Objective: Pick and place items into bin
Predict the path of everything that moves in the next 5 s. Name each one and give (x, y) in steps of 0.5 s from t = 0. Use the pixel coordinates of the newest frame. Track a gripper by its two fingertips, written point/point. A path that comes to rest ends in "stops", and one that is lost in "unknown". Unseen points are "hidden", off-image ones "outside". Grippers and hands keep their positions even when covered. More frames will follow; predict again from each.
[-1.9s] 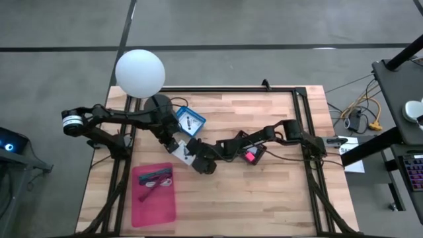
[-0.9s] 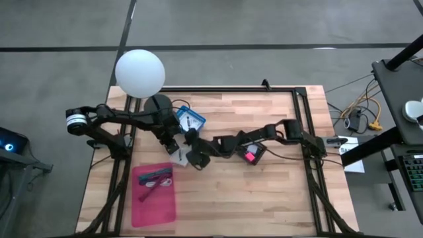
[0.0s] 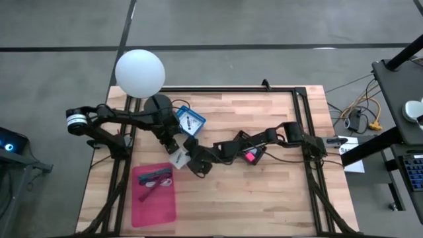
white flat packet: (179, 159) (180, 153) (185, 140) (188, 129) (188, 122) (190, 116) (186, 115) (188, 114) (188, 119) stops
robot's left gripper: (174, 151)/(174, 151) (176, 149)/(176, 149) (177, 141)/(177, 141) (172, 132)/(172, 132) (163, 127)/(163, 127) (151, 122)/(151, 122) (156, 121)/(156, 121) (166, 118)/(166, 120) (179, 117)/(179, 125) (186, 116)/(186, 123) (187, 118)/(187, 119)
robot's right gripper: (186, 154)/(186, 154) (186, 149)/(186, 148) (192, 146)/(192, 146) (195, 126)/(195, 126) (194, 120)/(194, 119) (196, 113)/(196, 113) (195, 112)/(195, 112) (197, 113)/(197, 112) (199, 121)/(199, 120) stops

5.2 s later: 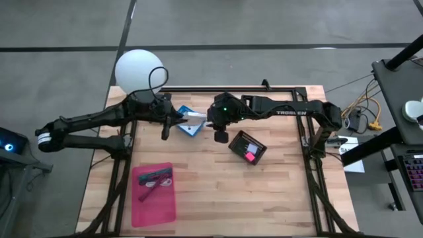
robot's left gripper: (187, 117)/(187, 119) (185, 119)/(185, 121) (186, 119)/(186, 120) (185, 117)/(185, 118) (187, 118)/(187, 119) (189, 117)/(188, 121) (187, 112)/(184, 122) (189, 116)/(189, 127) (178, 123)/(178, 123) (165, 128)/(165, 128) (159, 130)/(159, 130)
robot's right gripper: (206, 126)/(206, 123) (217, 131)/(218, 125) (217, 131)/(218, 125) (218, 131)/(218, 125) (218, 131)/(218, 125) (218, 131)/(219, 126) (218, 131)/(219, 126) (220, 132)/(220, 127) (218, 130)/(219, 126) (215, 128)/(215, 125) (210, 129)/(210, 127)

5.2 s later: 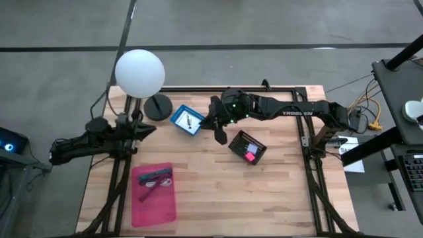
robot's left gripper: (158, 128)/(158, 128) (165, 127)/(165, 127) (167, 132)/(167, 132) (168, 138)/(168, 138) (167, 134)/(167, 134) (167, 136)/(167, 136) (168, 140)/(168, 140) stops
robot's right gripper: (200, 128)/(200, 126) (197, 120)/(197, 118) (205, 114)/(205, 112) (244, 130)/(244, 129) (264, 139)/(264, 139) (269, 139)/(269, 139) stops

